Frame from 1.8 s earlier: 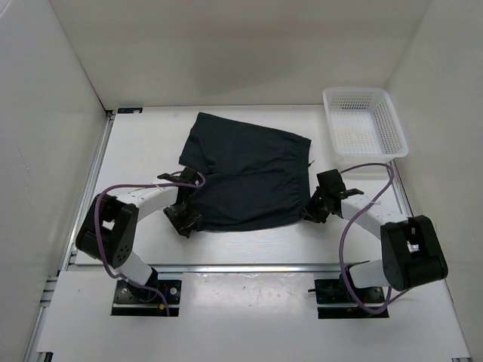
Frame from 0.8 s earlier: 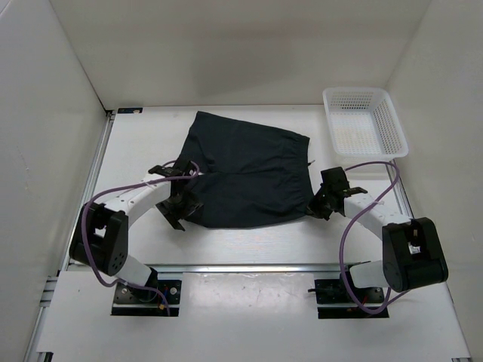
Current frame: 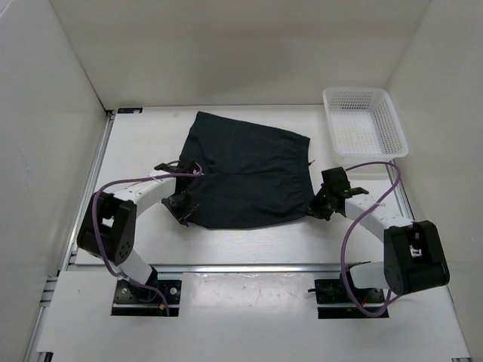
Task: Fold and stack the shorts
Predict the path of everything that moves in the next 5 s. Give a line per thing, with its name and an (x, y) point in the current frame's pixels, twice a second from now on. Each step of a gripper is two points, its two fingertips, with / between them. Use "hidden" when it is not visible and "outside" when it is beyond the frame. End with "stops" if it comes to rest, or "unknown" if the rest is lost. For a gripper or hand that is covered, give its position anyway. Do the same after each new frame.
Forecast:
robot's left gripper: (187, 225)/(193, 220) (192, 217)/(193, 216) (191, 200)/(200, 195) (193, 197)/(193, 197) (176, 214)/(184, 209) (185, 205)/(185, 205) (188, 188)/(188, 188) (187, 179)/(194, 176) (192, 197)/(205, 191) (203, 201)/(213, 195) (203, 208)/(208, 205)

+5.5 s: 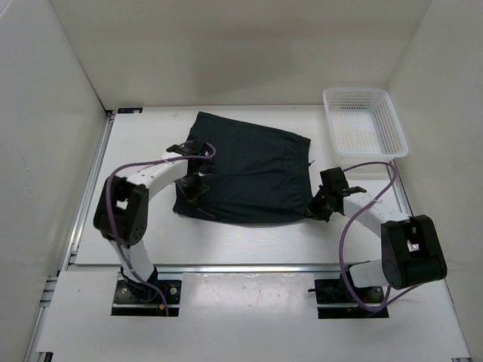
dark shorts: (244, 172) (243, 169) (244, 178) (243, 190) (241, 198) (244, 188) (244, 188) (244, 188) (243, 188) (238, 190) (232, 191)
robot's left gripper: (199, 204)/(199, 204) (191, 204)/(191, 204) (152, 115)/(152, 115) (107, 137)/(107, 137) (162, 114)/(164, 113) (154, 143)/(170, 135) (194, 196)/(203, 193) (208, 237)/(222, 236) (202, 239)/(203, 239) (181, 213)/(181, 213) (166, 213)/(185, 204)
robot's right gripper: (307, 215)/(307, 215) (310, 199)/(310, 199) (351, 120)/(351, 120) (368, 155)/(368, 155) (307, 134)/(309, 135) (303, 142)/(322, 149) (313, 197)/(321, 202) (314, 198)/(322, 203) (313, 198)/(321, 203) (314, 197)/(322, 202) (307, 197)/(324, 207)

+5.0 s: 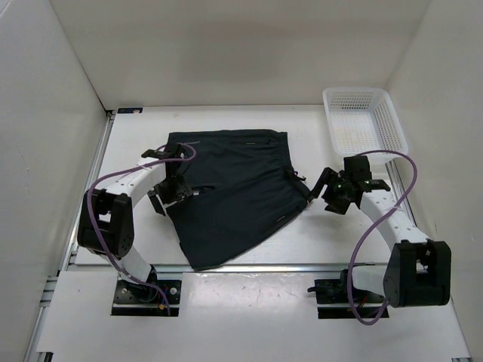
dark shorts: (232, 191) (232, 191) (229, 190) (229, 189) (231, 188) (230, 184) (228, 178) stops
robot's left gripper: (165, 214)/(185, 204) (178, 207)/(178, 207) (176, 178)/(176, 178) (166, 187)/(166, 187) (181, 213)/(181, 213) (184, 179)/(184, 179) (152, 181)/(173, 170) (167, 235)/(185, 222) (177, 227)/(181, 225) (178, 224)/(178, 224) (176, 219)/(176, 219)
robot's right gripper: (308, 197)/(325, 207) (304, 199)/(312, 206) (300, 202)/(300, 202) (303, 200)/(303, 200) (305, 203)/(305, 203) (297, 197)/(305, 203) (295, 187)/(310, 199) (299, 202)/(315, 214) (300, 201)/(316, 213) (290, 205)/(298, 211) (295, 201)/(295, 201)

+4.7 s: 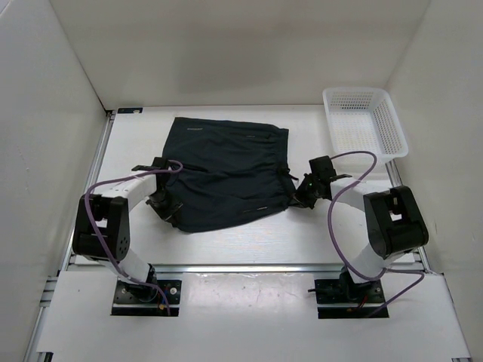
dark shorts: (227, 174) (232, 175) (235, 168) (244, 152) (242, 152) (242, 152) (242, 152) (237, 163) (240, 177) (242, 188) (242, 188)
robot's left gripper: (178, 223)/(178, 223) (175, 220)/(175, 220) (170, 177)/(170, 177) (189, 114)/(193, 111) (174, 132)/(182, 126) (177, 156)/(190, 149) (184, 154)/(184, 154) (175, 167)/(175, 167) (167, 199)/(177, 194) (174, 204)/(187, 200) (181, 207)/(181, 207)
robot's right gripper: (289, 203)/(289, 203) (300, 210)/(300, 210) (308, 202)/(308, 202) (305, 144)/(308, 146) (299, 150)/(317, 163) (290, 167)/(306, 181) (295, 176)/(295, 176) (297, 174)/(297, 175) (301, 193)/(314, 203) (307, 195)/(326, 208) (310, 196)/(329, 209)

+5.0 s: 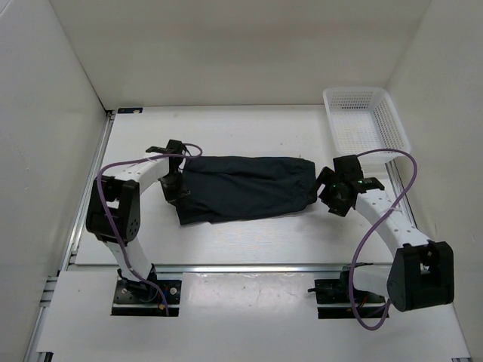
dark shorts: (242, 188) (242, 188) (242, 188) (242, 191) (243, 199) (241, 199) (241, 198) (229, 189) (245, 187) (261, 192) (260, 189)
robot's left gripper: (181, 208)/(181, 208) (175, 196)/(181, 193) (180, 209)/(184, 207) (182, 200)/(182, 200) (178, 227)/(193, 221) (174, 222)/(194, 210) (185, 220)/(185, 220) (169, 174)/(169, 174) (222, 150)/(222, 150) (269, 177)/(290, 181) (215, 162)/(228, 160)
robot's right gripper: (309, 196)/(329, 209) (310, 196)/(330, 208) (310, 196)/(329, 208) (310, 198)/(330, 210) (310, 198)/(330, 210) (310, 197)/(330, 209) (311, 196)/(331, 209) (312, 197)/(332, 209) (313, 197)/(333, 209) (314, 204)/(334, 216) (289, 183)/(311, 187)

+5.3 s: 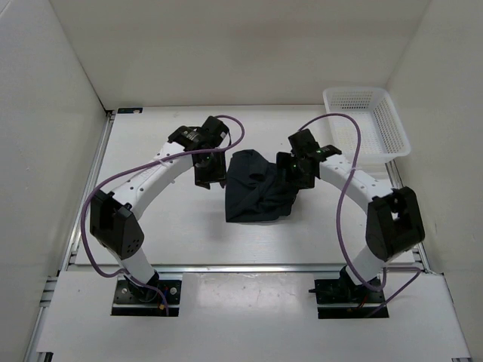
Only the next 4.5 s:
dark shorts: (260, 189) (266, 194) (271, 198) (272, 198) (270, 197) (271, 197) (267, 195) (268, 197) (271, 202) (271, 202)
robot's left gripper: (211, 187)/(223, 186) (216, 190)/(228, 188) (233, 197)/(244, 196) (245, 192)/(255, 191) (247, 192)/(255, 190) (247, 191)/(254, 189) (245, 190)/(253, 188) (242, 189)/(250, 187) (240, 189)/(248, 187) (228, 170)/(242, 164)
robot's right gripper: (276, 185)/(297, 187) (286, 190)/(286, 190) (297, 201)/(316, 202) (285, 190)/(292, 191) (297, 211)/(297, 211) (284, 198)/(302, 200) (279, 205)/(279, 205) (284, 232)/(301, 233) (285, 192)/(285, 192) (254, 195)/(274, 192)

